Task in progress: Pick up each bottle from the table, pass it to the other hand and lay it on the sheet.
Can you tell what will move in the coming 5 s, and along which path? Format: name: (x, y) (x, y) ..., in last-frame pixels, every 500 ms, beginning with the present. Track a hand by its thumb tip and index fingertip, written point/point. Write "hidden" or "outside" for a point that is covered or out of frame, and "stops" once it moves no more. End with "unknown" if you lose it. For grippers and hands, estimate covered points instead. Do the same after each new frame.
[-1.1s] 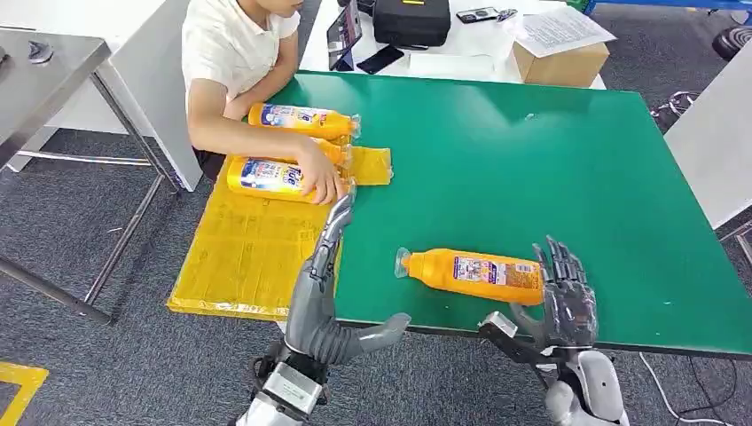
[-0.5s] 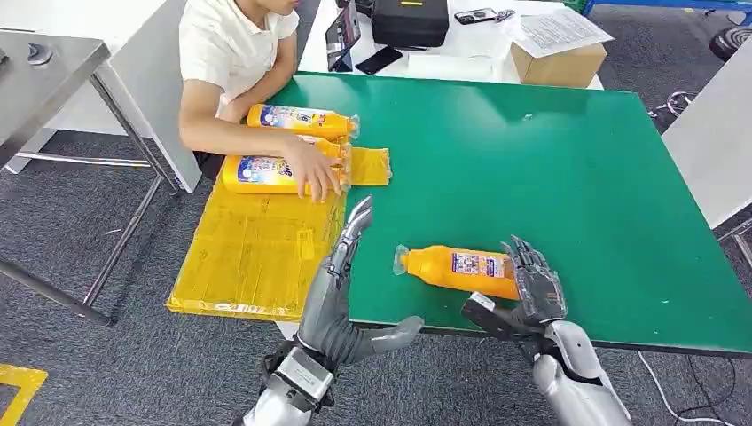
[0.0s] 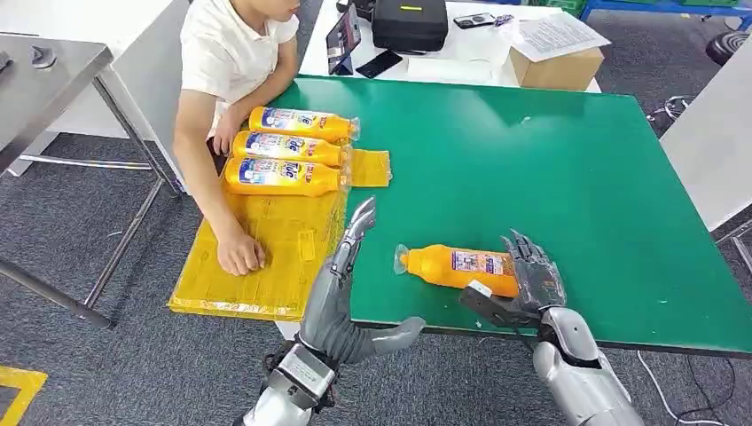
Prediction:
orange detergent bottle: (472, 271) (474, 257) (476, 253) (454, 249) (428, 245) (395, 261) (368, 268) (355, 257) (342, 248) (325, 243) (313, 248)
left robot hand: (423, 321)/(374, 199) (427, 325)/(385, 201) (430, 327)/(394, 205) (396, 310)/(364, 235) (373, 296)/(343, 251) (376, 288)/(344, 235) (384, 282)/(352, 223) (392, 278)/(366, 223) (387, 272)/(363, 224) (366, 264)/(327, 228) (344, 265)/(308, 228)
right robot hand: (479, 305)/(503, 238) (489, 293)/(507, 240) (498, 291)/(509, 243) (474, 292)/(487, 241) (446, 290)/(462, 236) (419, 309)/(433, 251) (394, 318)/(405, 258) (383, 312)/(391, 249) (374, 325)/(389, 247) (447, 318)/(484, 242) (544, 306)/(599, 242)
human hand on the left: (262, 251)/(261, 266) (262, 252)/(261, 267) (262, 253)/(261, 268) (260, 252)/(259, 268) (259, 252)/(257, 267) (260, 250)/(258, 266) (262, 250)/(259, 265) (261, 251)/(259, 266) (250, 238)/(244, 255) (225, 224)/(207, 246) (213, 220)/(189, 243)

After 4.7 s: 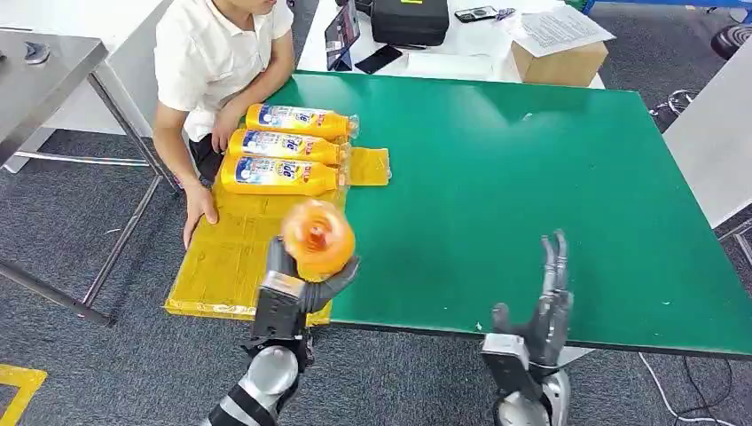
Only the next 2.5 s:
orange detergent bottle: (317, 242) (309, 251) (296, 246) stops
left robot hand: (356, 260)/(308, 229) (336, 268)/(309, 227) (314, 266)/(297, 219) (303, 274)/(300, 213) (323, 274)/(309, 200) (351, 273)/(318, 186)
right robot hand: (499, 307)/(545, 238) (574, 305)/(634, 245) (585, 304)/(639, 247) (571, 302)/(613, 244) (565, 302)/(605, 244) (559, 304)/(602, 244)

